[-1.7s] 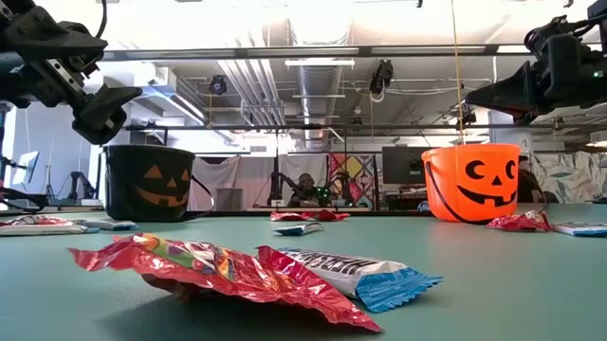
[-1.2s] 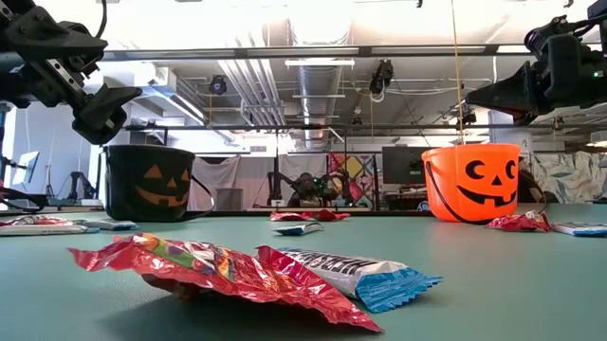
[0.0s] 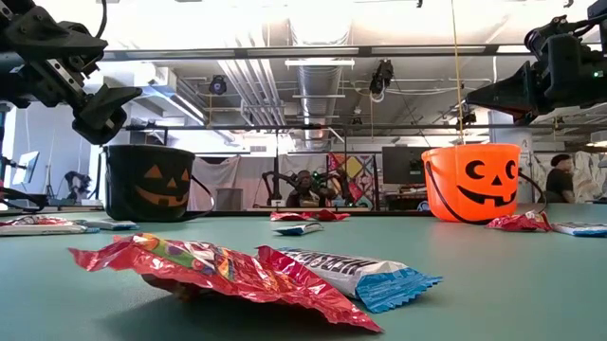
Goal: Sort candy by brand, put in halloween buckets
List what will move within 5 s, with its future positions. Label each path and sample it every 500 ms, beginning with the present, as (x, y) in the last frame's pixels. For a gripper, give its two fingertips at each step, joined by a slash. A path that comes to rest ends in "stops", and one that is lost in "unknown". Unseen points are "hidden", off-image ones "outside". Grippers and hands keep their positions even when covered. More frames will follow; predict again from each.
white and blue Hershey's bar: (298, 228) (298, 228) (298, 228) (298, 228) (298, 228) (298, 228) (298, 228) (298, 228) (306, 228) (307, 218) (281, 176)
white and blue Hershey's bar: (355, 276) (355, 276) (355, 276) (355, 276) (355, 276) (355, 276) (355, 276) (355, 276) (374, 275) (385, 275) (355, 276)
robot's left gripper: (136, 93)/(105, 51) (115, 79)/(62, 47) (117, 11)/outside outside (205, 75)/(200, 40) (259, 142)/(274, 119) (309, 211)/(338, 199) (289, 208)/(323, 202) (299, 243)/(334, 247) (309, 245)/(321, 247) (253, 156)/(263, 161)

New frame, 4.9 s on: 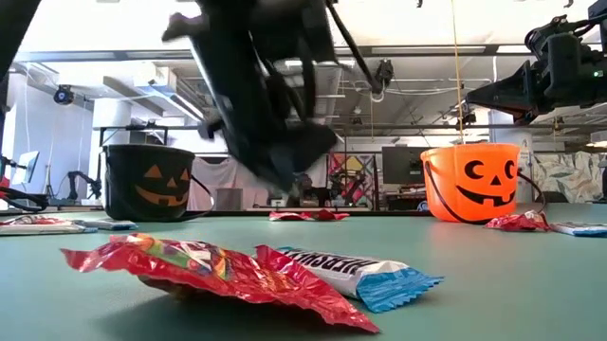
robot's left gripper: (271, 179)/(282, 183) (180, 92)/(190, 96) (168, 142)/(177, 145) (152, 162)/(160, 164) (151, 186)/(159, 188) (148, 174)/(163, 178) (135, 128)/(151, 131) (143, 106)/(133, 104) (123, 188)/(96, 190) (125, 216)/(97, 219) (116, 228)/(97, 229)

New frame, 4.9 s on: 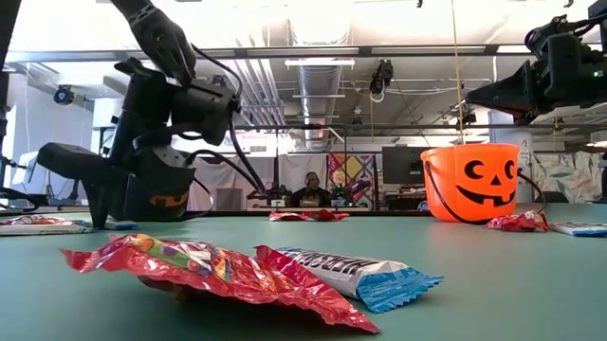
white and blue Hershey's bar: (106, 224) (123, 200) (163, 140) (160, 143) hidden hidden hidden hidden hidden hidden hidden
robot's left gripper: (122, 225)/(98, 228) (112, 222)/(101, 222) (172, 134)/(167, 133) (161, 124)/(166, 125) (151, 166)/(157, 167) (150, 182)/(157, 183) (146, 175)/(160, 177) (162, 117)/(176, 111) (123, 127)/(124, 112) (66, 206)/(76, 206) (39, 229)/(46, 236)

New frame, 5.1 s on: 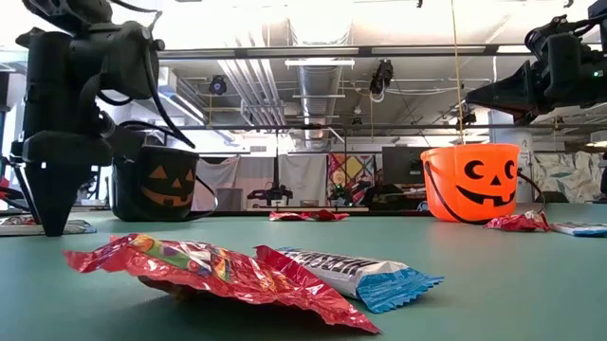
white and blue Hershey's bar: (44, 229) (46, 230) (90, 196) (158, 136) (165, 125) hidden hidden hidden hidden hidden hidden
white and blue Hershey's bar: (61, 224) (61, 224) (61, 224) (61, 224) (61, 224) (61, 224) (61, 224) (61, 224) (61, 224) (64, 224) (95, 216)
white and blue Hershey's bar: (355, 276) (355, 276) (355, 276) (355, 276) (355, 276) (355, 276) (355, 276) (355, 276) (355, 276) (355, 276) (377, 277)
robot's left gripper: (35, 231)/(42, 238) (28, 239)/(30, 242) (90, 205)/(92, 205) (192, 108)/(196, 107) (148, 147)/(153, 148) (148, 156)/(153, 157) (144, 117)/(147, 116) (65, 196)/(77, 202) (43, 221)/(56, 229) (42, 230)/(52, 234) (86, 227)/(94, 227)

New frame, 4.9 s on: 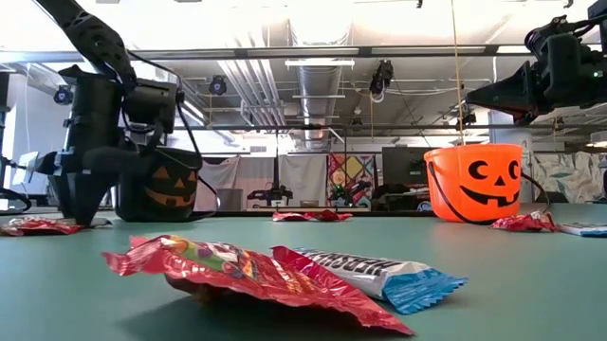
white and blue Hershey's bar: (82, 223) (143, 190) (187, 104) hidden hidden hidden hidden hidden hidden hidden hidden
robot's left gripper: (71, 228)/(79, 228) (149, 191)/(155, 188) (188, 104)/(193, 103) (163, 156)/(170, 157) (162, 166)/(170, 166) (157, 185)/(167, 184) (162, 153)/(181, 150) (223, 58)/(226, 42) (240, 97)/(231, 80) (300, 168)/(264, 156) (349, 249)/(319, 264)
robot's right gripper: (470, 101)/(469, 102) (470, 101)/(469, 101) (470, 101)/(469, 101) (470, 101)/(469, 101) (470, 101)/(469, 101) (470, 101)/(469, 101) (470, 101)/(469, 102) (470, 101)/(469, 102) (470, 101)/(469, 101) (469, 101)/(469, 101) (497, 71)/(496, 72)

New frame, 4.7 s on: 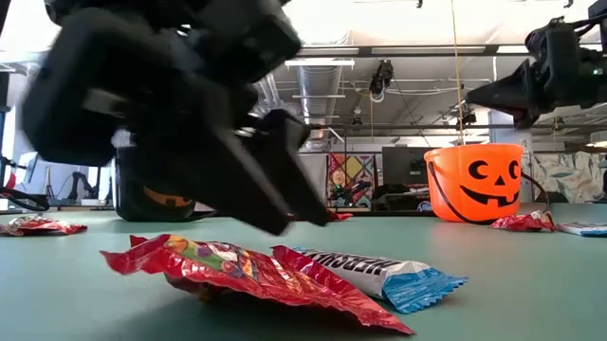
white and blue Hershey's bar: (377, 277) (391, 279) (337, 250) (318, 237) (323, 235) (299, 235) (257, 234) (215, 234) (207, 234) (214, 231) (218, 179)
robot's left gripper: (322, 214)/(285, 220) (341, 253)/(316, 268) (306, 179)/(300, 179) (311, 227)/(302, 231) (308, 264)/(302, 265) (263, 227)/(263, 227) (231, 199)/(228, 197) (223, 214)/(209, 207) (215, 251)/(201, 255) (230, 249)/(226, 250) (256, 144)/(257, 142)
robot's right gripper: (469, 100)/(469, 101) (492, 55)/(491, 56) (460, 136)/(460, 137) (455, 144)/(455, 144) (446, 122)/(446, 123) (413, 76)/(413, 77) (377, 151)/(378, 151) (315, 171)/(319, 170) (305, 182)/(315, 177) (343, 139)/(349, 136) (357, 100)/(362, 102)

